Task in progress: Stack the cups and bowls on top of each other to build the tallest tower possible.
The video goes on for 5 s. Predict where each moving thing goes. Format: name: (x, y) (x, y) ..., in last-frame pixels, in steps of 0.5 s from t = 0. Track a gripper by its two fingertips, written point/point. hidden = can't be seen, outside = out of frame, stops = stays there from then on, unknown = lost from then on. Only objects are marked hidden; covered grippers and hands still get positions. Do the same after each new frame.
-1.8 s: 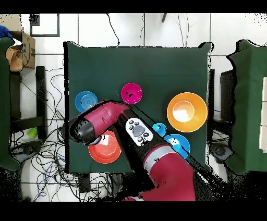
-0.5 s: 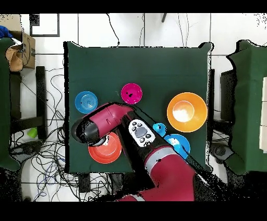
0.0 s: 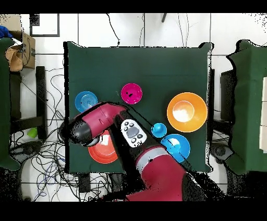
gripper: (89, 132)/(97, 128) (79, 123)/(86, 119) (80, 115)/(88, 111) (82, 107)/(90, 103) (79, 105)/(87, 102) (76, 108)/(83, 104) (75, 110)/(82, 107) (78, 109)/(85, 106) stops

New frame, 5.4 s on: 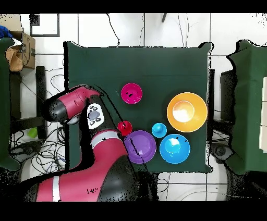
translucent blue bowl: hidden (86, 102) (86, 102) hidden hidden hidden hidden hidden hidden (90, 103) (95, 105)
gripper: (77, 111)/(84, 108) (74, 113)/(81, 110) (74, 112)/(81, 109) (74, 111)/(82, 109) (75, 111)/(83, 108) (76, 111)/(83, 108) (76, 110)/(83, 108) (78, 110)/(85, 108) (82, 110)/(89, 108) (82, 112)/(88, 110) (86, 109)/(86, 109)

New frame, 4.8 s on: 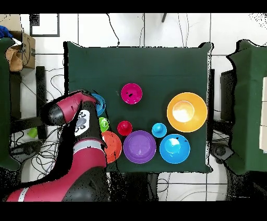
translucent blue bowl: (94, 105) (97, 105) (96, 103) (98, 95) hidden hidden hidden hidden hidden hidden hidden
gripper: (85, 110)/(85, 110) (87, 108)/(87, 108) (86, 107)/(86, 107) (86, 99)/(86, 99) (102, 89)/(102, 89) (123, 87)/(123, 87) (123, 88)/(123, 88) (117, 88)/(117, 88) (117, 89)/(117, 89) (118, 89)/(118, 89) (119, 91)/(119, 91)

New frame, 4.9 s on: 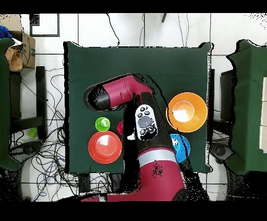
gripper: (118, 90)/(118, 90) (120, 94)/(120, 94) (122, 95)/(122, 95) (123, 95)/(123, 95) (122, 95)/(122, 95) (122, 96)/(122, 96) (122, 97)/(122, 97) (122, 98)/(122, 98) (118, 100)/(126, 98) (117, 100)/(125, 98) (112, 103)/(120, 101)

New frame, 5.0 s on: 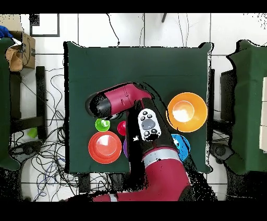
gripper: (111, 103)/(119, 101) (112, 106)/(121, 104) (112, 105)/(120, 103) (107, 109)/(115, 107) (104, 117)/(112, 114) (99, 120)/(107, 118) (93, 123)/(101, 120) (90, 125)/(98, 121) (88, 128)/(95, 124) (90, 130)/(97, 127) (93, 130)/(100, 127)

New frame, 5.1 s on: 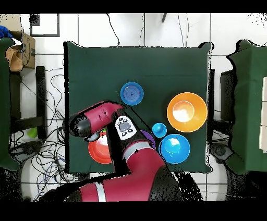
gripper: (93, 130)/(100, 127) (93, 127)/(100, 124) (93, 126)/(100, 123) (97, 127)/(104, 124) (103, 126)/(103, 126) (104, 126)/(104, 126) (103, 122)/(103, 122) (104, 115)/(104, 115) (106, 112)/(106, 112) (111, 109)/(111, 109) (119, 103)/(119, 103)

